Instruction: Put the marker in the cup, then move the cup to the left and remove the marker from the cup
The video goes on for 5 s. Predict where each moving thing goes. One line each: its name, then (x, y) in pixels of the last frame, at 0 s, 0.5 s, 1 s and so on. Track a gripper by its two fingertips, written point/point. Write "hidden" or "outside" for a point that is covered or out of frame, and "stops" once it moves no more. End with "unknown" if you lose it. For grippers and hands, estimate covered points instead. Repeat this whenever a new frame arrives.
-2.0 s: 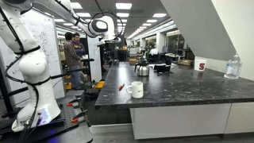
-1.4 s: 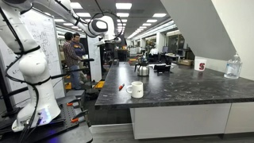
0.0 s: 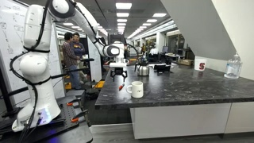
marker with orange-red cap: (122, 87) (122, 87) (122, 87) (124, 83) (127, 76) (131, 75) (136, 79) (138, 83) (137, 86) stops
gripper: (124, 82)/(114, 82) (125, 85)/(117, 85) (125, 87)/(121, 87) (125, 85)/(123, 85) (127, 79)/(124, 79) (136, 74)/(133, 75) (140, 81)/(137, 81) (141, 84)/(138, 85) (143, 81)/(137, 82) (140, 75)/(129, 76) (141, 75)/(130, 75)

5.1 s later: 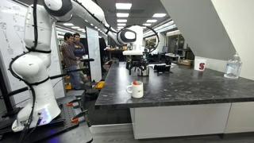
marker with orange-red cap: (137, 87) (137, 87) (137, 87) (137, 87) (137, 86) (134, 83) (128, 80) (123, 79) stops
white mug: (136, 90) (136, 90) (136, 90) (136, 89) (137, 89) (134, 86) (128, 82) (123, 81) stops
gripper: (142, 76)/(131, 75) (146, 81)/(137, 80) (146, 88)/(138, 85) (145, 90)/(140, 88) (143, 89)/(142, 88) (140, 85)/(139, 85) (133, 81)/(132, 81) (128, 80)/(128, 80) (127, 79)/(126, 79) (131, 76)/(125, 76) (132, 71)/(123, 72)

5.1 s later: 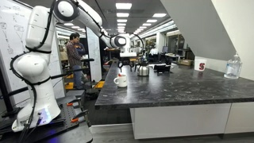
marker with orange-red cap: (121, 79) (121, 79) (121, 79) (121, 79) (121, 79) (121, 79) (122, 79) (122, 78) (123, 73) (127, 68) (132, 73)
gripper: (131, 72)/(122, 72) (125, 73)/(117, 74) (122, 74)/(116, 74) (122, 74)/(117, 75) (123, 75)/(119, 76) (123, 77)/(120, 77) (122, 78)/(120, 78) (122, 77)/(121, 77) (123, 70)/(121, 70) (127, 63)/(125, 64) (134, 71)/(131, 72)

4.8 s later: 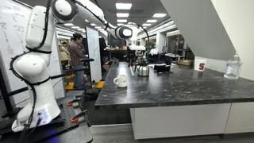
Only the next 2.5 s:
marker with orange-red cap: (131, 68) (134, 80) (128, 84) (121, 87) (116, 90) (118, 93)
gripper: (132, 67)/(130, 67) (135, 79)/(132, 79) (132, 82)/(130, 82) (123, 86)/(121, 85) (119, 89)/(117, 87) (125, 86)/(119, 83)

